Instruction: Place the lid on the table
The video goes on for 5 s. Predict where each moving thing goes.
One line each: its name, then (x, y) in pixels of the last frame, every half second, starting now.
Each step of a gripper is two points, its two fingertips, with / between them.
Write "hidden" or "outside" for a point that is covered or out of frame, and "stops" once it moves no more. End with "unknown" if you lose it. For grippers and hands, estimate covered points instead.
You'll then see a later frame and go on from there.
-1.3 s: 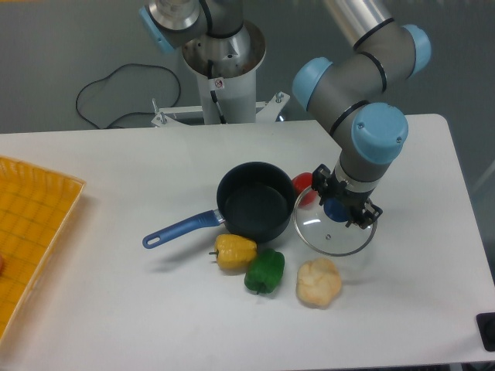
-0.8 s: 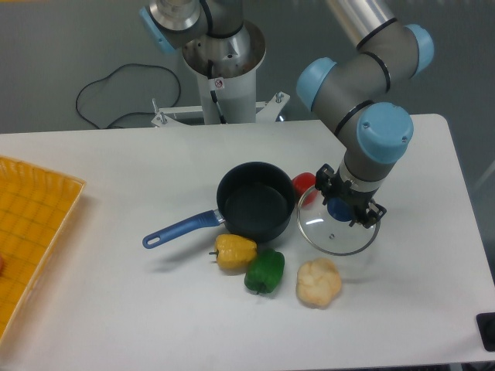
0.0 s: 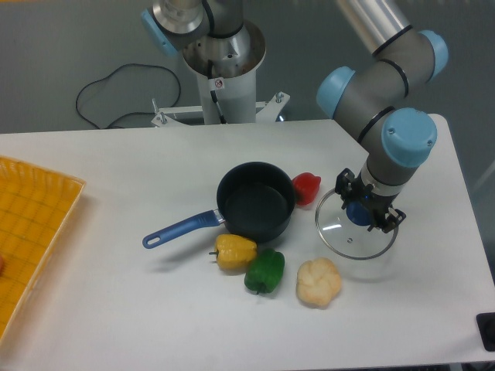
glass lid with blue knob: (357, 223) (362, 233) (363, 235) (362, 238) (362, 239) (362, 240) stops
gripper: (366, 224)/(350, 211) (372, 234)/(356, 222) (373, 237)/(357, 224) (371, 239)/(356, 226) (373, 240)/(358, 228) (371, 241)/(356, 228) (372, 243)/(357, 230) (376, 245)/(354, 227) (377, 246)/(354, 227) (381, 249)/(353, 226) (384, 249)/(353, 224)

